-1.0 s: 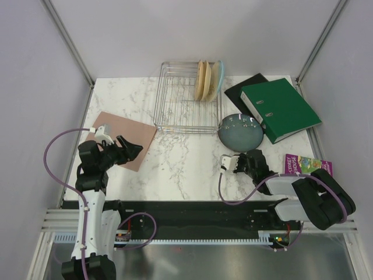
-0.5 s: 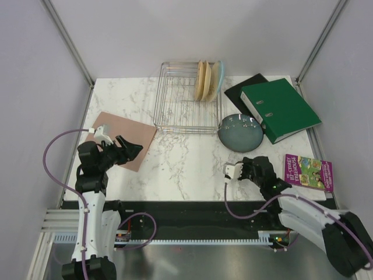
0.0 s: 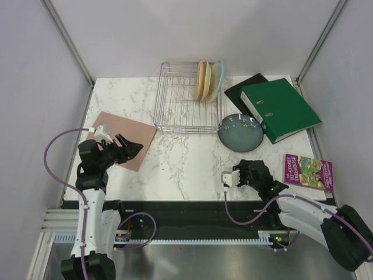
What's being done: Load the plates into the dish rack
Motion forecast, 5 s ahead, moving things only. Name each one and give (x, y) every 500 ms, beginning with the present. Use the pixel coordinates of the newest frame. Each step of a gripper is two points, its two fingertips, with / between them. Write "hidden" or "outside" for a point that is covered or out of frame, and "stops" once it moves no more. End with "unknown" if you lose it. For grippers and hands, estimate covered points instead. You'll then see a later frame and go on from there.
dark teal plate: (241, 133) (241, 133) (241, 138) (228, 154) (214, 162) (205, 167) (205, 167) (205, 167) (206, 168) (208, 170) (208, 165)
robot's left gripper: (132, 148)/(141, 145) (133, 150)/(142, 146) (133, 149)/(142, 145) (140, 153)/(147, 148) (143, 155)/(150, 150) (153, 159)/(160, 156) (167, 170)/(174, 169) (177, 166)/(183, 165) (186, 166)/(186, 166) (187, 166)/(187, 166) (179, 159)/(185, 159)
robot's right gripper: (241, 168)/(241, 161) (233, 152)/(233, 145) (235, 152)/(235, 152) (232, 173)/(232, 173) (219, 185)/(216, 183) (225, 185)/(218, 174) (211, 164)/(218, 152) (226, 156)/(235, 159) (220, 163)/(227, 166) (217, 167)/(221, 169) (222, 162)/(222, 162)

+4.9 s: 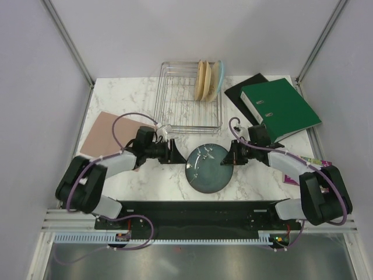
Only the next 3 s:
dark teal plate: (209, 168) (193, 126) (175, 73) (191, 63) (193, 71) (195, 78) hidden
robot's left gripper: (181, 161)/(186, 161) (147, 129)/(158, 136) (137, 135)/(148, 139) (136, 139)/(146, 141) (136, 142)/(145, 143) (137, 142)/(147, 143) (131, 131)/(146, 135)
robot's right gripper: (222, 164)/(222, 164) (200, 93)/(200, 93) (189, 71)/(189, 71) (199, 64)/(199, 64) (199, 73)/(199, 73) (191, 73)/(200, 73) (175, 71)/(197, 63)

